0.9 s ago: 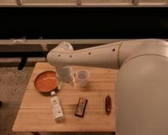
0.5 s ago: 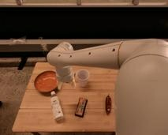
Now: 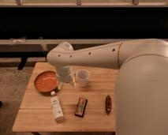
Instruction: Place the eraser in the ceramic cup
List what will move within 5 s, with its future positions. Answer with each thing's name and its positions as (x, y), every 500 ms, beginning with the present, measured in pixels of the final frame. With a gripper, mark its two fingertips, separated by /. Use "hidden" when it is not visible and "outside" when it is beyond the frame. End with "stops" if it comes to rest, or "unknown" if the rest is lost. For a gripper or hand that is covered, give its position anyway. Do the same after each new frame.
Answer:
robot's right gripper: (59, 90)/(75, 88) (59, 90)/(75, 88) (59, 90)/(75, 88) (59, 90)/(75, 88) (64, 94)/(80, 93) (70, 100)/(86, 100) (72, 102)/(86, 102) (75, 102)/(89, 103) (76, 103)/(89, 104) (80, 104)/(85, 104) (83, 103)/(84, 103)

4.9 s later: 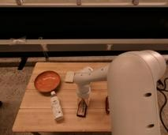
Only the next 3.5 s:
black eraser with colorful label: (82, 107) (84, 98) (87, 88) (89, 75) (84, 68) stops
robot's right gripper: (82, 104)/(83, 104) (84, 97)/(85, 97) (86, 84)/(87, 84) (88, 71)/(89, 71) (83, 64)/(84, 64) (81, 64)/(83, 64) (77, 64)/(87, 63) (74, 64)/(90, 64)

